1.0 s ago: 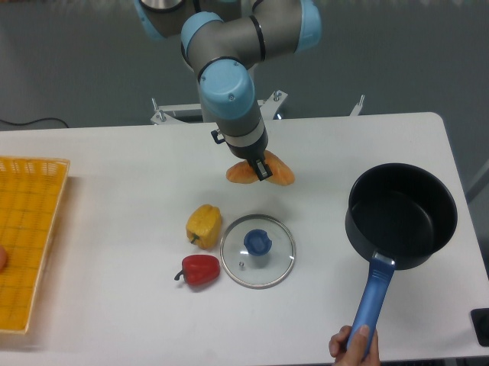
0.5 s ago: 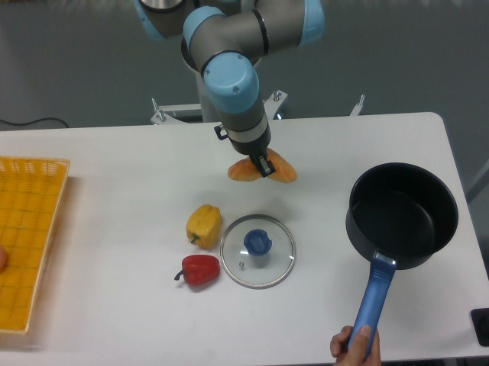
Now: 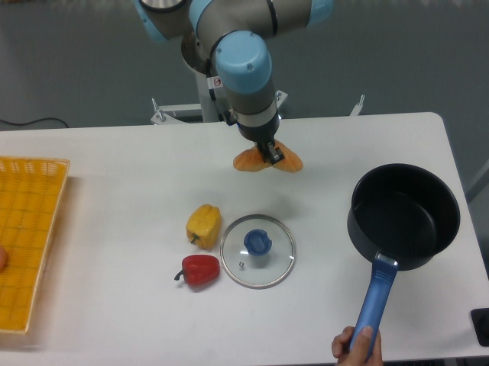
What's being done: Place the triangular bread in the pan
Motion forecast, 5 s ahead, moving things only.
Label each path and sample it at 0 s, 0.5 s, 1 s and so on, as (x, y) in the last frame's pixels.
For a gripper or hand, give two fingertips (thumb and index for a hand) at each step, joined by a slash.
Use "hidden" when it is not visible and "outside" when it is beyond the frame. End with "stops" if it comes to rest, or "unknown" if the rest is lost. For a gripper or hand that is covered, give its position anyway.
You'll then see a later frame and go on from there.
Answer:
triangular bread: (268, 158) (268, 142) (282, 125) (313, 105) (340, 131) (368, 156) (385, 175) (390, 185) (385, 191) (378, 190) (369, 187)
black pan with blue handle: (400, 230) (397, 230) (394, 229) (390, 227) (389, 228) (388, 228) (386, 228) (387, 228) (386, 228) (386, 228) (378, 223)
human hand: (368, 328)/(350, 329) (365, 327)/(347, 328) (363, 326)/(345, 327) (360, 325)/(342, 326) (359, 324)/(341, 326) (358, 323)/(340, 325) (357, 323)/(340, 325) (357, 323)/(341, 324) (358, 323)/(341, 324) (358, 323)/(341, 324) (353, 321)/(335, 323)
gripper: (268, 156)/(267, 155) (266, 146)/(265, 145) (269, 120)/(268, 119) (308, 102)/(307, 101) (339, 112)/(337, 111) (366, 153)/(364, 153) (391, 172)/(388, 172) (394, 181)/(390, 181) (392, 187)/(381, 185) (395, 188)/(370, 184) (414, 183)/(366, 176)

